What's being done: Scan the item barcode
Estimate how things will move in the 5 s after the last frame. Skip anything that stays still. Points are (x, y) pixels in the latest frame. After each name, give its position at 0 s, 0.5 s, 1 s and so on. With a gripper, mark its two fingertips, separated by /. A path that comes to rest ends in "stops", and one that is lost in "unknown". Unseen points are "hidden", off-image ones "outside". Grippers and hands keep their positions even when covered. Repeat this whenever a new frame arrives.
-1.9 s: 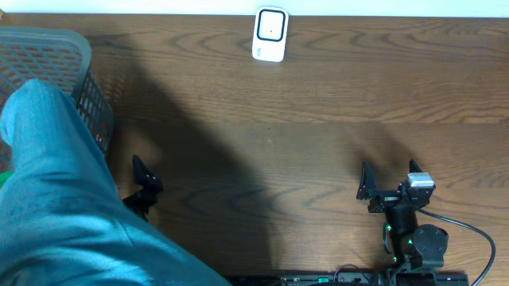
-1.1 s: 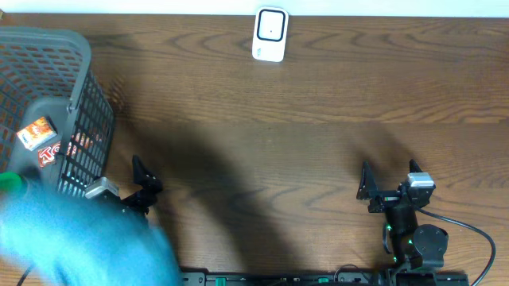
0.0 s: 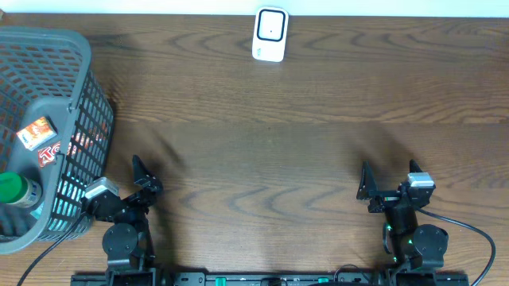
robot's left gripper: (99, 178)/(135, 158) (99, 178)/(135, 158) (99, 178)/(135, 158) (99, 178)/(135, 158) (127, 170)/(165, 162) (131, 143)/(173, 139) (82, 107)/(132, 92) outside outside/(3, 150) outside/(29, 154) outside/(21, 168)

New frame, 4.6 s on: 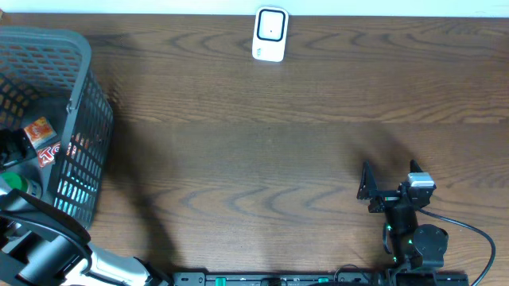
white jar with green lid: (18, 190) (18, 190) (18, 190) (18, 189) (18, 189) (2, 175) (78, 62) (227, 79) hidden (237, 134) (237, 134)
robot's left gripper: outside/(28, 156) outside/(25, 173) outside/(42, 185) (2, 214)/(41, 191) (4, 206)/(31, 187) outside/(22, 164) (69, 60)/(108, 56) (213, 83)/(240, 91) (231, 122)/(255, 129) (227, 137)/(249, 145) (227, 135)/(250, 144)

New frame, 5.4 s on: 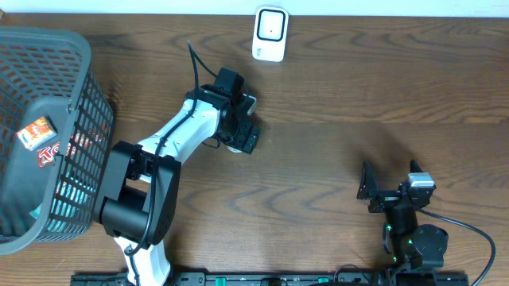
robot's left gripper: (224, 133)/(254, 145) (200, 53)/(231, 66) outside outside/(37, 159) (46, 205)/(80, 181) (62, 206)/(75, 197) (41, 193)/(52, 185) outside/(1, 126) (9, 193)/(40, 160) (34, 205)/(63, 179) (42, 205)/(63, 183)

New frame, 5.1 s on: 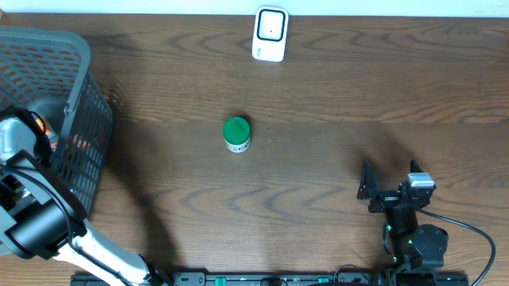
light teal packet: hidden hidden (17, 159) (53, 146) (177, 175) (202, 189) (202, 191) (202, 191) (202, 191) (209, 192) (238, 178)
robot's left gripper: (47, 204)/(59, 192) (51, 208)/(55, 204) outside (30, 75)/(31, 73) (218, 45)/(219, 45) (236, 69)/(237, 68) (189, 111)/(190, 111) (158, 154)/(197, 152) (176, 185)/(214, 185) (197, 195)/(217, 193) (208, 179)/(225, 176)

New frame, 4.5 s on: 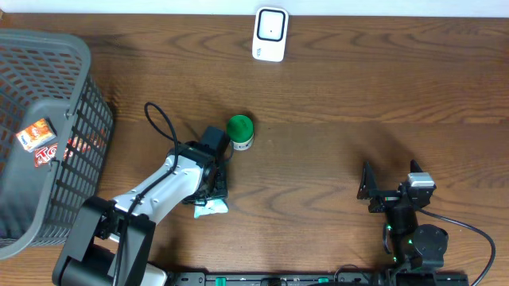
light teal packet: (209, 192) (238, 178) (267, 163) (279, 157) stops
red candy bar: (67, 149) (67, 149) (67, 149) (67, 149) (67, 149) (67, 149) (67, 149) (67, 149) (50, 139) (80, 117) (220, 100)
robot's left gripper: (197, 195)/(217, 193) (208, 179)/(225, 176) (268, 156)/(284, 156) (252, 103)/(295, 114) outside/(28, 87) (28, 149)/(41, 111) (52, 161)/(61, 129) (70, 161)/(73, 130) (63, 151)/(63, 149) (16, 107)/(16, 105) (220, 65)/(222, 64)

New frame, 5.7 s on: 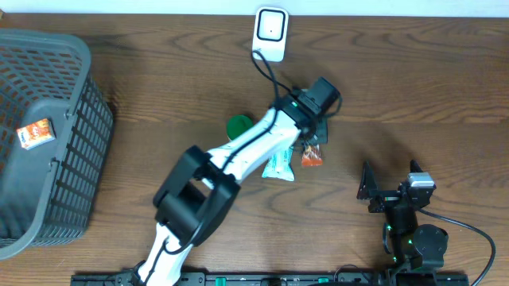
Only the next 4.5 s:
red candy bar: (311, 136) (312, 141) (312, 146) stops
robot's left gripper: (310, 137)/(311, 136) (296, 144)/(328, 149) (85, 25)/(150, 10) outside outside/(23, 113) (25, 155)/(42, 122) (37, 159)/(39, 125) (42, 157)/(35, 124) (36, 151)/(30, 117) (41, 149)/(41, 129)

